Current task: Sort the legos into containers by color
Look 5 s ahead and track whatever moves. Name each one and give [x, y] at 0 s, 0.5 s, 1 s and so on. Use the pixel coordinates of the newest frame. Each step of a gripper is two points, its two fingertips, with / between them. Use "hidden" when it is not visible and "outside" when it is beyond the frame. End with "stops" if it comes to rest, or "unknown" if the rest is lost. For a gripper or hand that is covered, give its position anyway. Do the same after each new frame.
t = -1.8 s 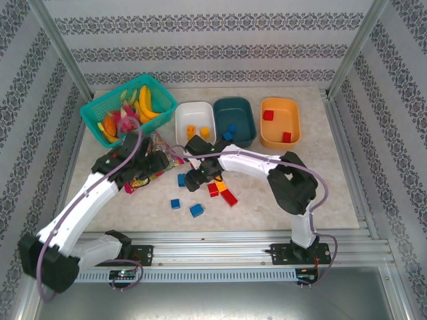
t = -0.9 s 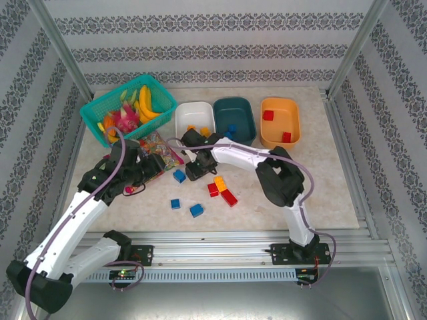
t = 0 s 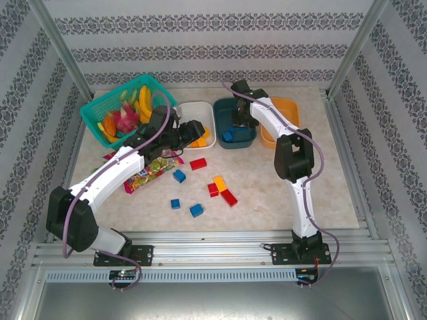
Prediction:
yellow lego brick: [220, 183] [220, 183] [220, 183] [220, 183] [220, 184] [220, 185] [220, 164] [203, 123] stops
robot's left gripper: [194, 137]/[204, 131] [194, 138]/[204, 132] [193, 150]/[205, 146] [205, 177]/[219, 174] [212, 181]/[225, 178] [214, 184]/[223, 183] [219, 164]/[226, 163] [198, 113]/[205, 111] [197, 119]/[203, 116] [196, 117]/[206, 112] [191, 130]/[205, 125]
robot's right gripper: [238, 126]/[247, 126] [236, 130]/[248, 131] [228, 119]/[243, 120] [237, 180]/[253, 179] [237, 186]/[253, 185] [238, 186]/[253, 185] [235, 180]/[249, 179] [221, 152]/[235, 155] [213, 138]/[226, 143] [216, 145]/[231, 148] [221, 197]/[238, 191]

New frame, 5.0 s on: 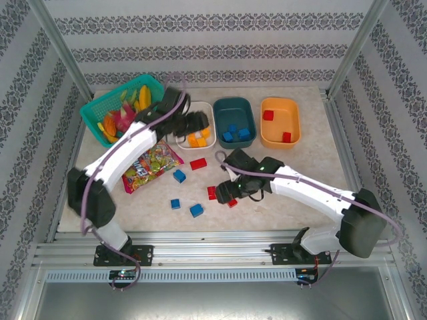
blue lego brick: [179, 176] hidden [179, 176] [179, 176] [179, 176] [179, 176] [179, 176] [179, 176] [181, 172] [189, 154] [204, 135]
long red lego brick: [229, 198] [229, 198] [238, 178] [264, 143] [271, 125] [268, 132] [268, 132] [268, 132] [268, 132] [268, 132] hidden
robot's left gripper: [191, 128]/[205, 123] [174, 184]/[188, 181] [176, 184]/[189, 180] [208, 149]/[220, 144] [228, 134]/[240, 130] [229, 132]/[241, 127] [189, 152]/[205, 147] [171, 177]/[186, 168] [175, 179]/[184, 172] [175, 174]/[180, 170] [199, 134]/[205, 131]
robot's right gripper: [221, 197]/[238, 191] [224, 207]/[240, 201] [228, 197]/[235, 194] [267, 129]/[274, 130] [268, 124]/[274, 126] [265, 127]/[276, 132] [240, 115]/[256, 118] [213, 193]/[226, 187] [210, 191]/[223, 184] [209, 181]/[222, 174] [229, 129]/[245, 129]

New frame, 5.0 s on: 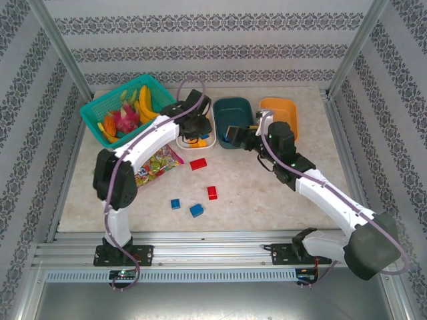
blue lego brick: [204, 135] hidden [242, 123] stops
long red lego brick: [198, 164] [198, 164] [198, 164] [198, 164] [198, 164] [198, 164] hidden hidden [215, 155] [259, 129] [275, 118]
robot's left gripper: [200, 133]/[206, 131] [229, 114]/[234, 113] [237, 119]/[244, 116] [236, 119]/[246, 114] [211, 109]/[222, 101] [164, 161]/[177, 152] [142, 180]/[155, 170] [142, 182]/[155, 171] [147, 180]/[160, 171] [195, 139]/[209, 133] [222, 133]/[236, 129]
robot's right gripper: [229, 129]/[246, 129] [246, 115]/[262, 121] [256, 117]/[272, 125] [256, 121]/[272, 128] [225, 147]/[244, 145] [194, 169]/[214, 160] [189, 169]/[209, 161] [191, 164]/[205, 159] [195, 164]/[208, 160] [253, 120]/[268, 123] [272, 111]/[284, 116]

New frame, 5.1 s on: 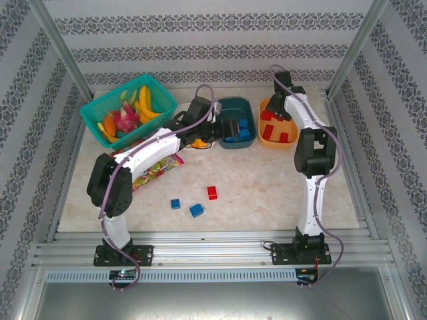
small blue lego brick: [175, 204] [175, 204] [175, 204] [175, 204] [175, 204] hidden hidden hidden hidden [234, 121] [234, 121]
robot's left gripper: [223, 134]/[237, 131] [227, 130]/[241, 126] [198, 155]/[214, 152] [166, 202]/[184, 198] [169, 206]/[182, 203] [171, 203]/[179, 202] [195, 157]/[203, 156] [229, 122]/[236, 121] [231, 117]/[237, 115] [229, 118]/[239, 114] [211, 114]/[223, 108]
robot's right gripper: [275, 110]/[286, 116] [275, 114]/[289, 122] [260, 94]/[277, 103] [208, 188]/[222, 181] [207, 200]/[219, 190] [207, 200]/[219, 191] [224, 154]/[241, 150] [247, 120]/[264, 125] [249, 114]/[264, 122] [248, 118]/[264, 125] [226, 155]/[244, 154]

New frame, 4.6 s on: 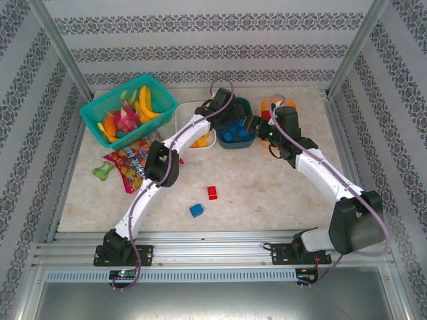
small red lego brick: [212, 193] [212, 193] [212, 193] [212, 193] [214, 192] [238, 163] [261, 133] [281, 110] [282, 113] stops
robot's left gripper: [229, 116]/[239, 112] [201, 126]/[213, 120] [167, 185]/[179, 181] [167, 201]/[177, 197] [168, 199]/[178, 195] [199, 156]/[208, 150] [225, 129]/[234, 124] [242, 117]/[251, 112] [243, 114]/[252, 110] [239, 118]/[248, 113] [190, 170]/[204, 163]
robot's right gripper: [247, 122]/[264, 128] [222, 162]/[240, 160] [206, 190]/[223, 187] [208, 192]/[221, 190] [211, 189]/[218, 188] [244, 141]/[251, 142] [272, 114]/[278, 116] [280, 102]/[286, 105] [281, 104]/[288, 107] [280, 106]/[290, 110] [226, 127]/[240, 129]

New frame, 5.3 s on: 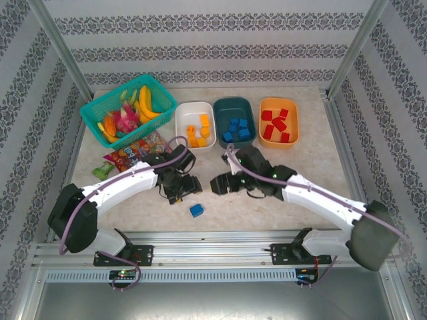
blue lego brick: [196, 211] [196, 211] [196, 211] [206, 193] hidden hidden hidden hidden [236, 113] stops
robot's left gripper: [182, 200]/[198, 193] [185, 215]/[203, 207] [192, 214]/[204, 208] [201, 196]/[211, 192] [226, 142]/[235, 139] [230, 119]/[238, 116] [229, 114]/[236, 112] [226, 115]/[236, 110] [223, 108]/[234, 101] [185, 149]/[200, 144] [158, 158]/[182, 155]
robot's right gripper: [212, 185]/[225, 180] [219, 210]/[233, 203] [220, 213]/[235, 205] [222, 194]/[237, 187] [238, 140]/[258, 142] [245, 111]/[263, 119] [245, 110]/[263, 119] [242, 112]/[259, 121] [247, 114]/[265, 122] [257, 133]/[279, 136] [269, 152]/[292, 156]

